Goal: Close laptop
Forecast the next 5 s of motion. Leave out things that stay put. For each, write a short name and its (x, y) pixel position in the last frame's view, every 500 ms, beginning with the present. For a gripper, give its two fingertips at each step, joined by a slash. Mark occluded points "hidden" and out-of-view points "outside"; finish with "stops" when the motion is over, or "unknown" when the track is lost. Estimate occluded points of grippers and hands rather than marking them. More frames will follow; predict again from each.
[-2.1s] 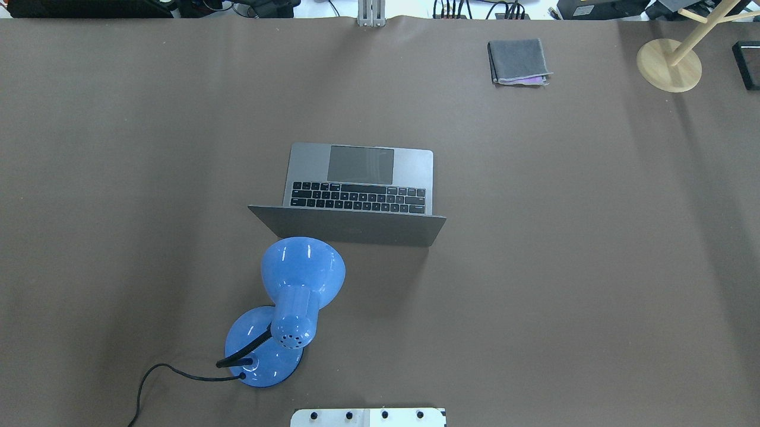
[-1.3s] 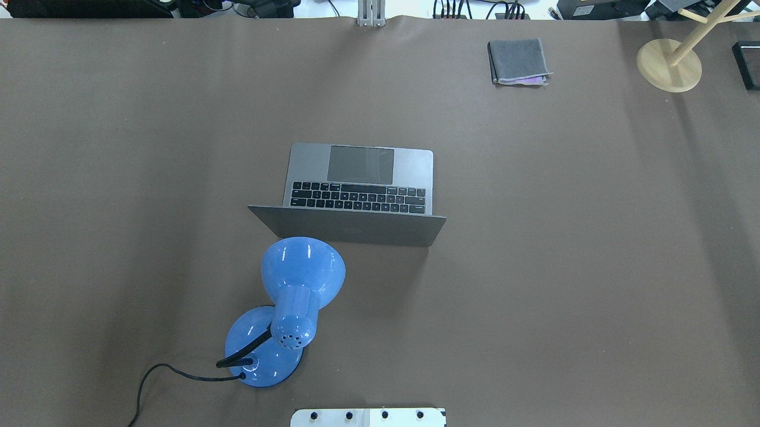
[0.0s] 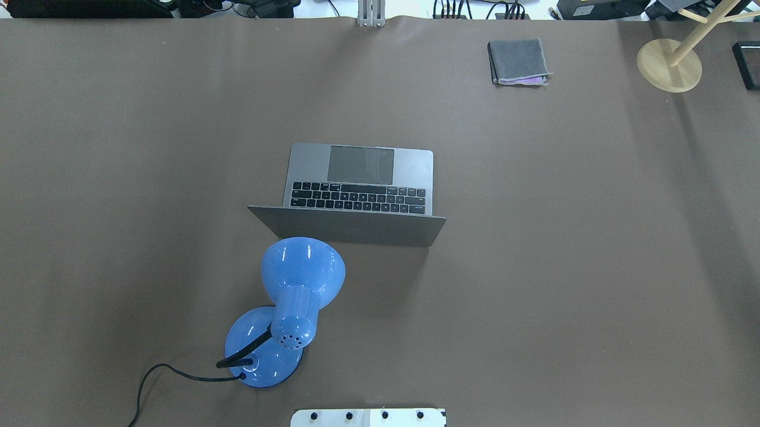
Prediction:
robot's left gripper: outside outside (61, 146)/(104, 131) (163, 184)/(170, 182) (214, 223)/(214, 223) (245, 255)/(245, 255) (276, 266)/(276, 266) (293, 262)/(293, 262) (307, 231)/(307, 231) (313, 196)/(313, 196) (321, 186)/(321, 186)
robot's right gripper: outside (735, 129)/outside (605, 153)/(647, 161) (543, 230)/(552, 231) (506, 277)/(506, 277) (466, 297)/(466, 297) (431, 272)/(431, 272) (413, 237)/(413, 237) (409, 217)/(409, 217) (410, 191)/(410, 191) (385, 171)/(385, 171)

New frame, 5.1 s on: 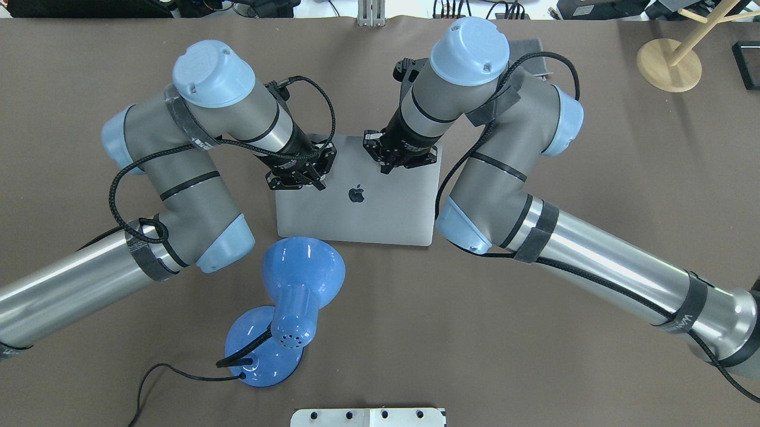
robot's left gripper: (322, 184)/(322, 184) (315, 168)/(315, 168) (308, 161)/(308, 161) (306, 159)/(306, 159) (303, 159)/(303, 159) (308, 154)/(308, 154) (310, 140)/(314, 137) (213, 134)/(246, 120) (55, 124)/(108, 121) outside outside
robot's right gripper: (382, 168)/(382, 168) (375, 156)/(375, 156) (388, 159)/(388, 159) (393, 160)/(393, 160) (388, 149)/(388, 149) (390, 138)/(390, 138) (398, 117)/(399, 117) (466, 79)/(491, 90) (595, 67)/(638, 71) outside outside

